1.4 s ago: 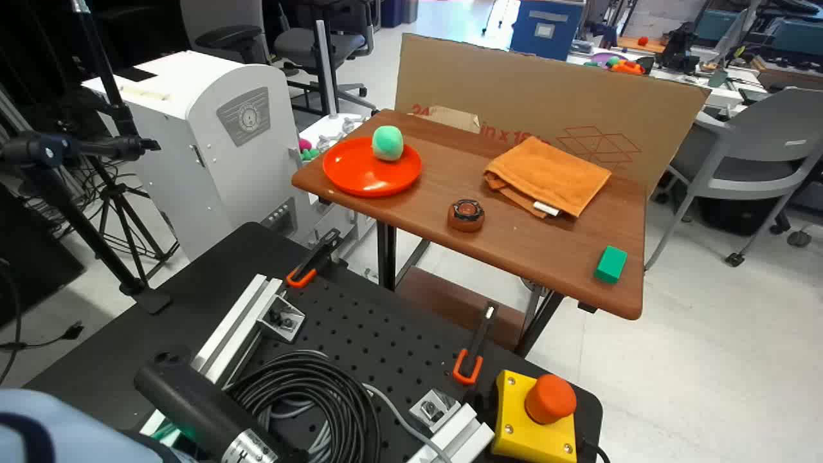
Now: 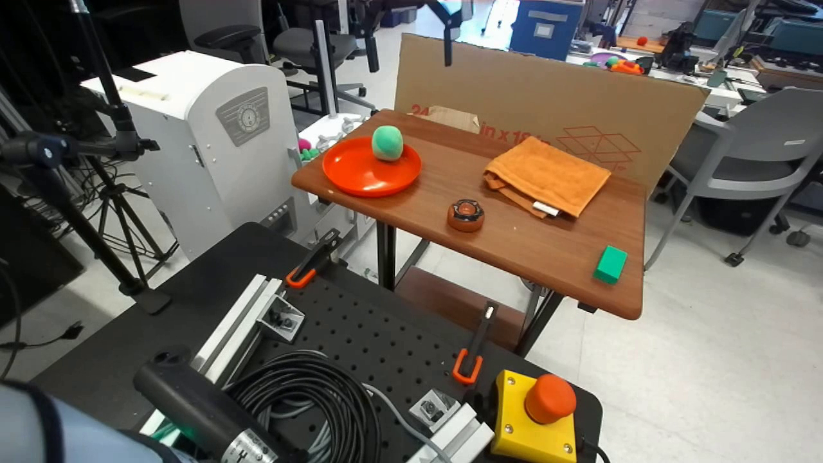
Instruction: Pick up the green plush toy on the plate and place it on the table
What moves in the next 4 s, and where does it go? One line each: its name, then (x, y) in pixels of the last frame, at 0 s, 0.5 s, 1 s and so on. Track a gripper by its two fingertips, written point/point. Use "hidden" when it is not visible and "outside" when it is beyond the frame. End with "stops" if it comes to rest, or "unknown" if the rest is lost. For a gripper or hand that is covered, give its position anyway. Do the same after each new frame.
green plush toy: (387, 143) (387, 143) (387, 143) (385, 132) (382, 120) (387, 112) (428, 121) (454, 132) (450, 145)
gripper: (447, 65)/(380, 72) (418, 111)/(367, 110) (408, 132)/(363, 129) (404, 140)/(364, 137) (392, 145)/(374, 143) (389, 111)/(378, 109) (440, 110)/(428, 108) (462, 144)/(447, 140) (467, 147)/(431, 139)

